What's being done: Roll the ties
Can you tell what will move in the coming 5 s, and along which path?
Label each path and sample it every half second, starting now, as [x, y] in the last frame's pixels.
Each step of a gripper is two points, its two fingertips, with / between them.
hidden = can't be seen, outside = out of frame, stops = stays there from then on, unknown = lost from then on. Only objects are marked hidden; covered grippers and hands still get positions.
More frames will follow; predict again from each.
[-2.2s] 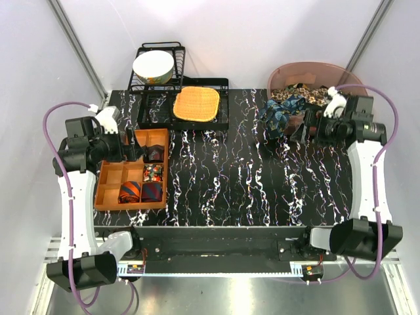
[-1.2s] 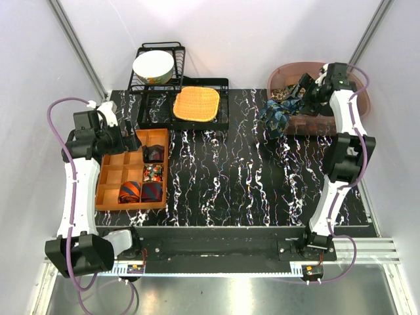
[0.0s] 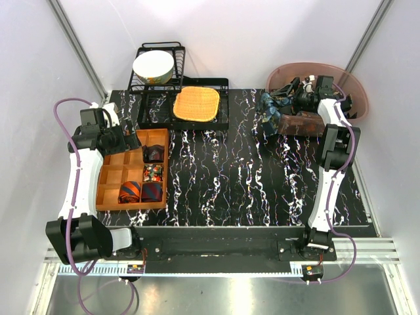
blue floral tie: [273, 110] [273, 110] [274, 110] [274, 110] [274, 110] [276, 108] [280, 102] [288, 75] [291, 77] [284, 143] [259, 173]
left gripper: [140, 144]/[129, 120] [141, 145]/[130, 121] [142, 146]/[131, 122] [142, 146]/[131, 122] [142, 146]/[131, 122] [141, 145]/[131, 121] [140, 142]/[130, 119] [135, 132]/[123, 113] [141, 132]/[126, 119] [150, 142]/[137, 128] [148, 155]/[140, 137]
right gripper: [277, 93]/[286, 110] [278, 93]/[287, 110] [280, 89]/[290, 105] [275, 88]/[287, 100] [274, 92]/[283, 99] [283, 91]/[288, 96] [293, 81]/[297, 85] [309, 33]/[312, 37] [318, 32]/[321, 37] [294, 98]/[297, 103] [239, 130]/[248, 133]

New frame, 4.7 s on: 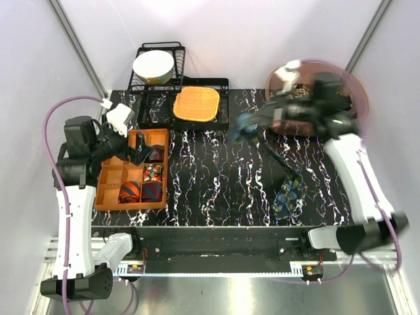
blue floral tie: [274, 163] [251, 179] [249, 180] [249, 180] [249, 180] [249, 180] [258, 181] [266, 175] [262, 170] stops
left gripper: [150, 152]/[140, 134] [148, 157]/[140, 138] [175, 183]/[185, 168] [174, 183]/[185, 174] [172, 187]/[184, 182] [173, 194]/[184, 189] [174, 193]/[184, 188] [177, 175]/[186, 171] [179, 171]/[190, 164] [179, 174]/[190, 165] [176, 173]/[187, 166]
right gripper: [248, 119]/[251, 125] [233, 136]/[246, 138] [266, 171]/[279, 187] [275, 172]/[288, 186] [285, 171]/[296, 183] [291, 170]/[301, 181] [296, 171]/[306, 183] [311, 157]/[322, 169] [295, 161]/[305, 174] [292, 166]/[302, 178] [305, 151]/[317, 161]

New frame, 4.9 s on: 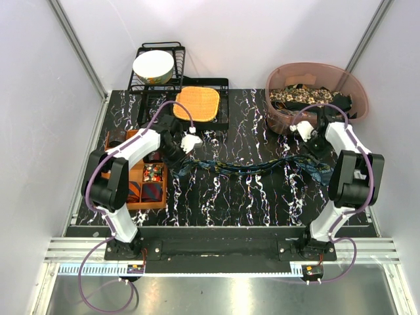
blue floral tie: [261, 169] [261, 169] [261, 169] [264, 176] [265, 191] [263, 195] [260, 192] stops
left gripper: [176, 173]/[187, 165] [177, 174]/[188, 167] [179, 175]/[190, 169] [178, 180]/[188, 176] [183, 188]/[193, 182] [185, 190]/[197, 181] [183, 183]/[199, 174] [182, 179]/[200, 170] [180, 181]/[198, 173] [180, 185]/[197, 177] [182, 187]/[198, 181]
right gripper: [305, 150]/[317, 161] [302, 153]/[314, 163] [299, 156]/[312, 165] [308, 169]/[320, 176] [312, 181]/[322, 188] [312, 177]/[322, 184] [296, 170]/[311, 179] [283, 173]/[302, 184] [283, 183]/[303, 193] [284, 186]/[301, 198] [284, 181]/[297, 197]

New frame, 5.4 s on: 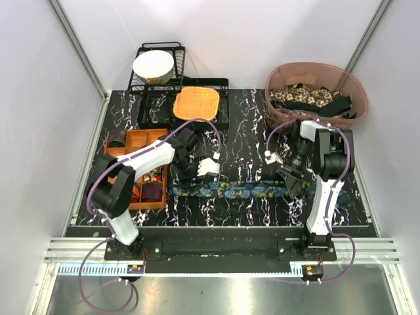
blue floral tie: [261, 190] [267, 182] [268, 180] [268, 180] [268, 180] [271, 176] [277, 181] [280, 186] [283, 189] stops
left gripper: [184, 189]/[199, 184] [185, 188]/[200, 183] [185, 186]/[201, 182] [197, 188]/[217, 187] [201, 183]/[217, 181] [201, 181]/[217, 180] [205, 183]/[219, 182] [212, 189]/[226, 186] [211, 189]/[225, 183] [199, 184]/[211, 174] [200, 189]/[214, 185]
right gripper: [283, 177]/[293, 196] [305, 163]/[313, 179] [311, 143]/[323, 159] [304, 158]/[319, 173] [283, 171]/[296, 182] [277, 170]/[292, 179] [286, 177]/[301, 183] [294, 179]/[310, 186] [298, 165]/[314, 173] [287, 145]/[299, 156] [263, 171]/[275, 186]

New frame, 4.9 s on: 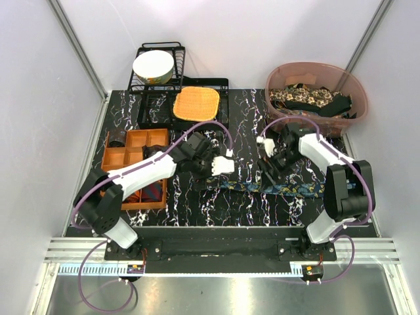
blue floral tie: [286, 189] [288, 189] [289, 187] [290, 185] [292, 182] [295, 181] [299, 181] [300, 181] [304, 179] stops
left gripper: [199, 188]/[213, 184] [203, 190]/[217, 188] [206, 191]/[220, 188] [207, 192]/[221, 188] [201, 190]/[216, 186] [196, 191]/[210, 184] [196, 197]/[213, 191] [198, 196]/[216, 190] [202, 199]/[219, 191] [207, 198]/[222, 190] [211, 194]/[224, 186]
right gripper: [261, 169]/[272, 185] [268, 177]/[284, 187] [276, 182]/[293, 190] [282, 185]/[299, 192] [276, 171]/[291, 178] [256, 162]/[268, 166] [228, 179]/[241, 177] [228, 184]/[241, 181] [235, 185]/[247, 182] stops

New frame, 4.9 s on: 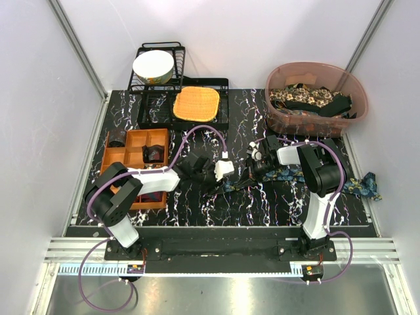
blue floral tie: [306, 179] [306, 180] [306, 180] [306, 180] [306, 181] [306, 186] stops
left gripper: [210, 195]/[223, 187] [214, 192]/[228, 184] [216, 190]/[231, 182] [215, 189]/[230, 182] [217, 187]/[233, 179] [219, 186]/[234, 179] [216, 190]/[231, 183] [214, 193]/[230, 185] stops
right gripper: [238, 186]/[249, 183] [236, 184]/[247, 182] [234, 183]/[246, 181] [237, 181]/[250, 178] [238, 180]/[252, 177] [242, 178]/[257, 179] [254, 171]/[268, 174] [280, 168]/[293, 181] [287, 185]/[304, 194] [293, 191]/[311, 198] [302, 190]/[319, 196]

